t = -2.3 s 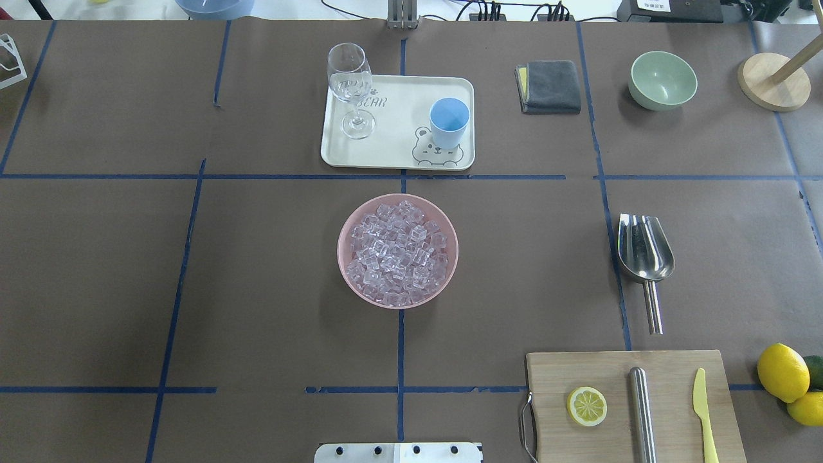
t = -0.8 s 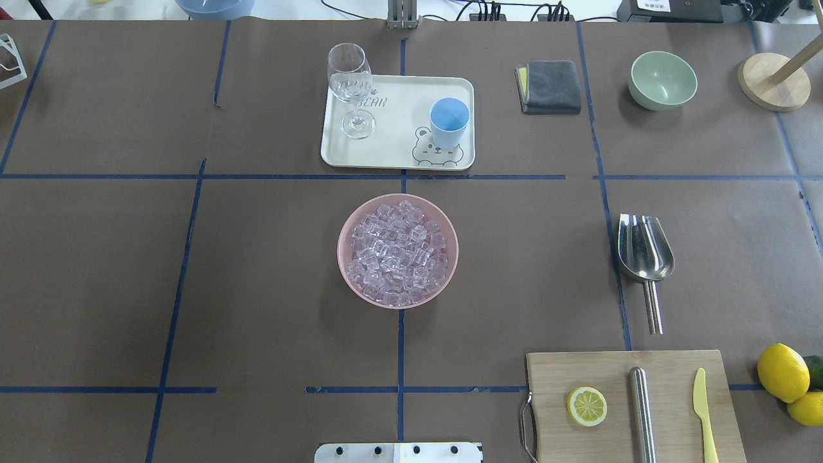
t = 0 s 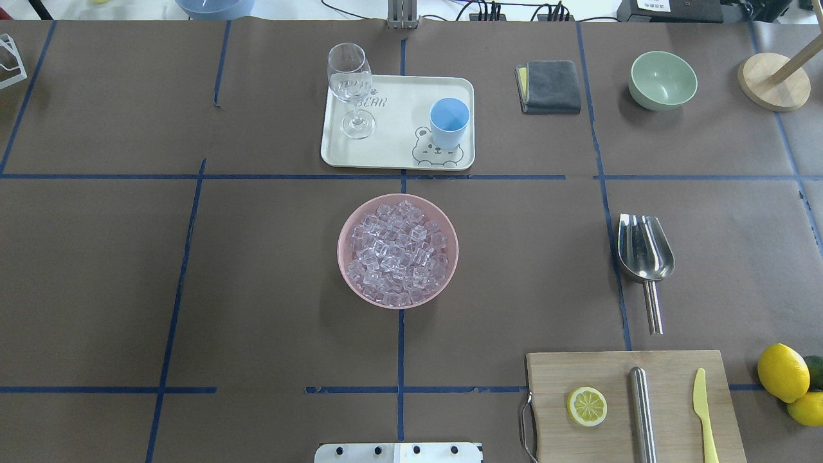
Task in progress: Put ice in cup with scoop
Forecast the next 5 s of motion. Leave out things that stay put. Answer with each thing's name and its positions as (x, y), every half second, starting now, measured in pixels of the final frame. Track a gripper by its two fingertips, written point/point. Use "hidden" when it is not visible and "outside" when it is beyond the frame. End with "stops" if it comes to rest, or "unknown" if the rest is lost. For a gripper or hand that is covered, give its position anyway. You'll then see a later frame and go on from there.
robot's left gripper: outside (3, 92)/(23, 138) (158, 145)/(165, 191) (259, 199)/(260, 245) (319, 235)/(319, 282) (338, 248)/(337, 295) (341, 250)/(341, 296) (344, 245)/(344, 292) stops
robot's right gripper: outside outside outside outside outside (788, 205)/outside (710, 230)/(759, 232) (680, 261)/(731, 265) (640, 297)/(692, 302) (625, 312)/(672, 315) (622, 320)/(659, 321)

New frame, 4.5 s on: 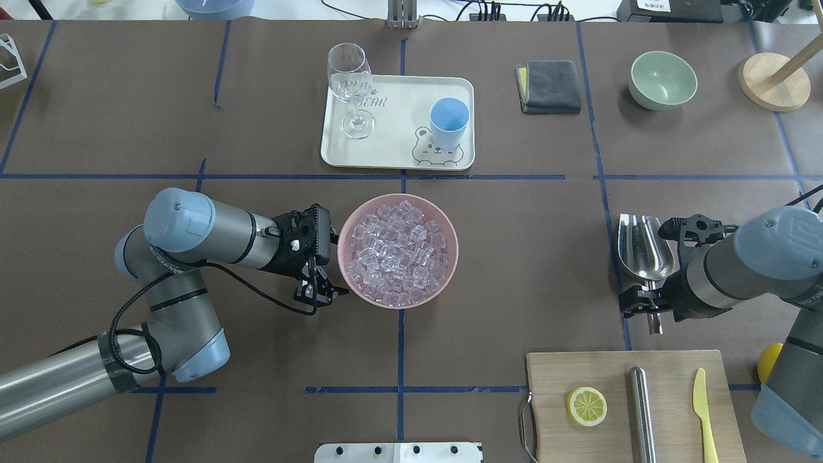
metal scoop: (646, 260) (646, 260) (641, 251) (629, 238) (595, 218) (543, 211) (494, 222) (456, 245) hidden hidden hidden
robot's right gripper: (625, 313)/(672, 316) (622, 320)/(658, 321) (635, 321)/(647, 321) (633, 304)/(645, 304) (609, 284)/(619, 281) (580, 273)/(590, 266) (559, 284)/(569, 274) (536, 294)/(546, 281) (509, 287)/(519, 274) (521, 299)/(529, 286) (518, 307)/(526, 294)

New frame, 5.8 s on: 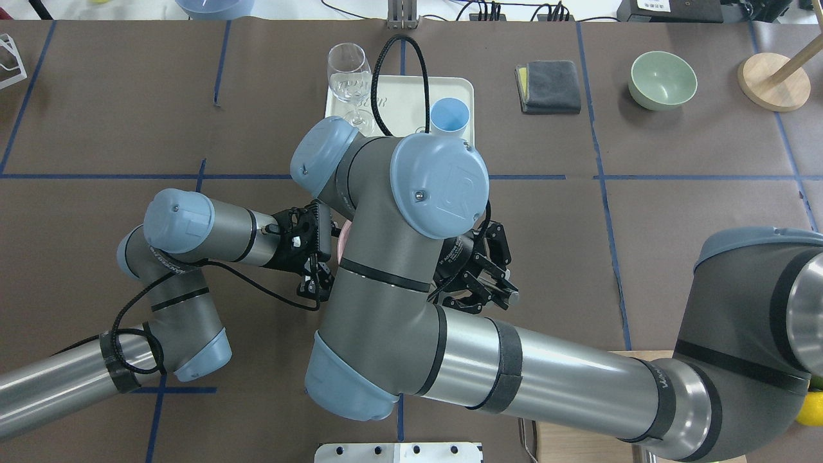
metal scoop: hidden hidden (437, 269) (443, 262) (456, 240) (473, 205) (483, 171) (488, 138) (490, 121) (490, 120) hidden
robot's right gripper: (504, 306)/(512, 293) (494, 305)/(500, 293) (505, 308)/(511, 296) (522, 307)/(528, 295) (528, 291)/(536, 279) (538, 270)/(547, 259) (550, 239)/(560, 230) (538, 203)/(549, 196) (528, 179)/(539, 173) (527, 171)/(537, 163) (539, 170)/(548, 161)

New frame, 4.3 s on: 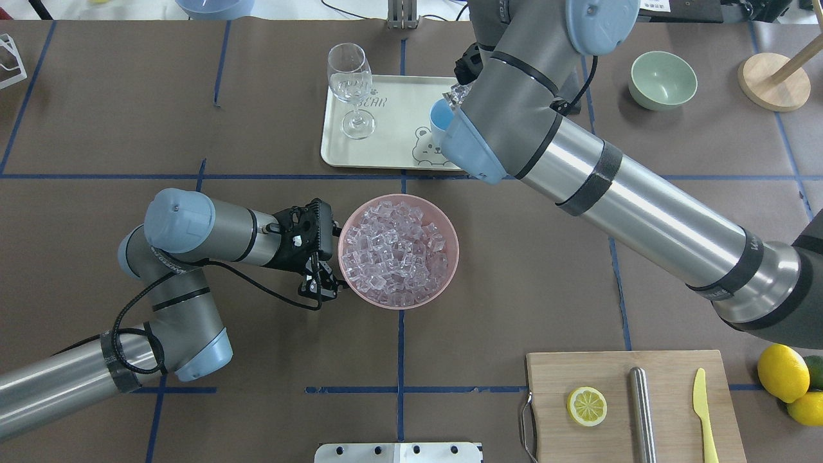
metal scoop: (490, 120) hidden hidden hidden hidden (499, 118) (501, 115) (502, 112) hidden (584, 100) (623, 125)
robot's right gripper: (528, 175)/(539, 168) (530, 169)/(540, 161) (548, 171)/(557, 161) (556, 166)/(564, 155) (558, 165)/(566, 154) (562, 161)/(569, 149) (570, 153)/(576, 141) (570, 150)/(576, 138) (580, 149)/(587, 138) (623, 159)/(633, 149) (655, 199)/(669, 194)

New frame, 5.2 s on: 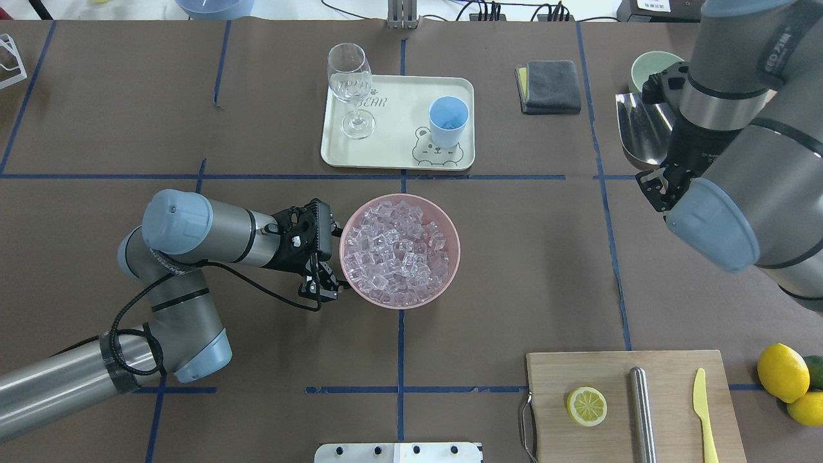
metal scoop: (648, 141) (678, 191) (684, 231) (670, 254) (658, 259) stops
robot's left gripper: (349, 237)/(351, 284) (348, 236)/(350, 283) (349, 237)/(351, 284) (349, 238)/(351, 285) (348, 239)/(350, 286) (347, 239)/(349, 286) (347, 239)/(349, 286) (345, 238)/(347, 285) (337, 229)/(339, 275) (308, 208)/(313, 254) (244, 159)/(253, 204)
robot's right gripper: (667, 223)/(683, 220) (686, 269)/(700, 269) (690, 302)/(703, 302) (674, 325)/(687, 326) (651, 329)/(663, 330) (636, 326)/(666, 328) (636, 287)/(686, 292) (678, 231)/(730, 229) (786, 200)/outside outside outside

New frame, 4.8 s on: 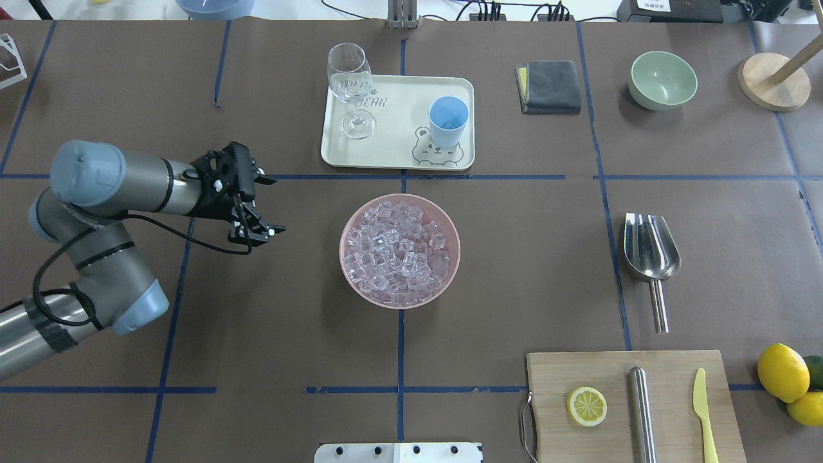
robot's left gripper: (275, 184)/(283, 229) (184, 122)/(194, 167) (55, 75)/(76, 117) outside outside outside outside outside outside stops

